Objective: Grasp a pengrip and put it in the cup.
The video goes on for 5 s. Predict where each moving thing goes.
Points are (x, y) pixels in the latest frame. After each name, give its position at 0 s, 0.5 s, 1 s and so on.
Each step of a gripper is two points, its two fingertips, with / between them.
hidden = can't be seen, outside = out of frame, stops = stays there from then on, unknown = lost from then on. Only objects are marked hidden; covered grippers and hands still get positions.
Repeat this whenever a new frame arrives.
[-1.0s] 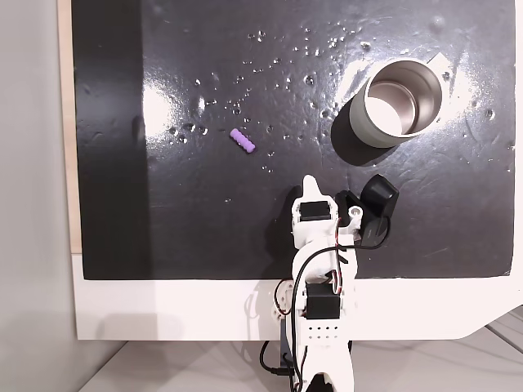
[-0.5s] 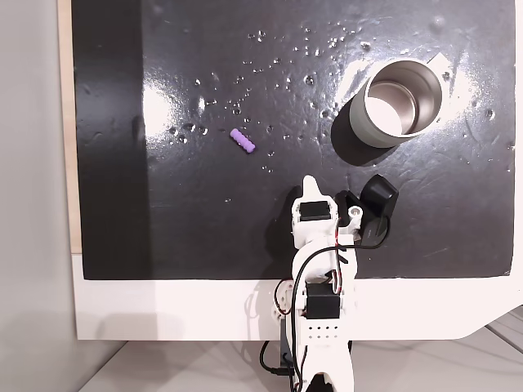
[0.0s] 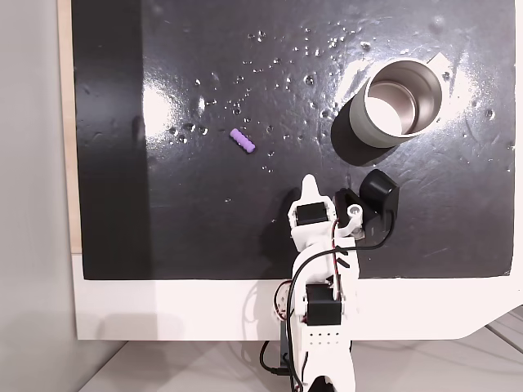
gripper: (316, 176)/(316, 176) (303, 168)/(303, 168) (281, 140)/(281, 140) (271, 128)/(271, 128) (241, 130)/(233, 134) (244, 152)/(221, 167) (251, 135)/(225, 154) (259, 139)/(234, 158) (257, 128)/(256, 128) (269, 118)/(268, 118) (322, 107)/(320, 107)

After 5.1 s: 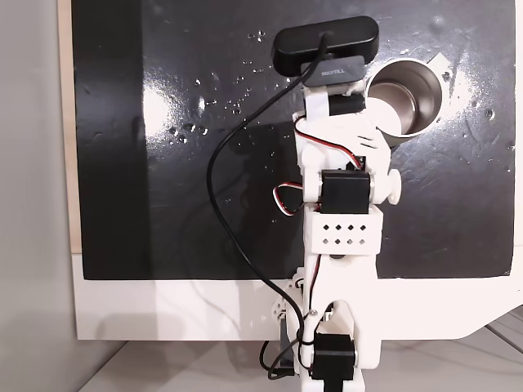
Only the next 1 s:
gripper: (332, 103)/(331, 104) (393, 90)/(392, 90) (407, 78)/(405, 78)

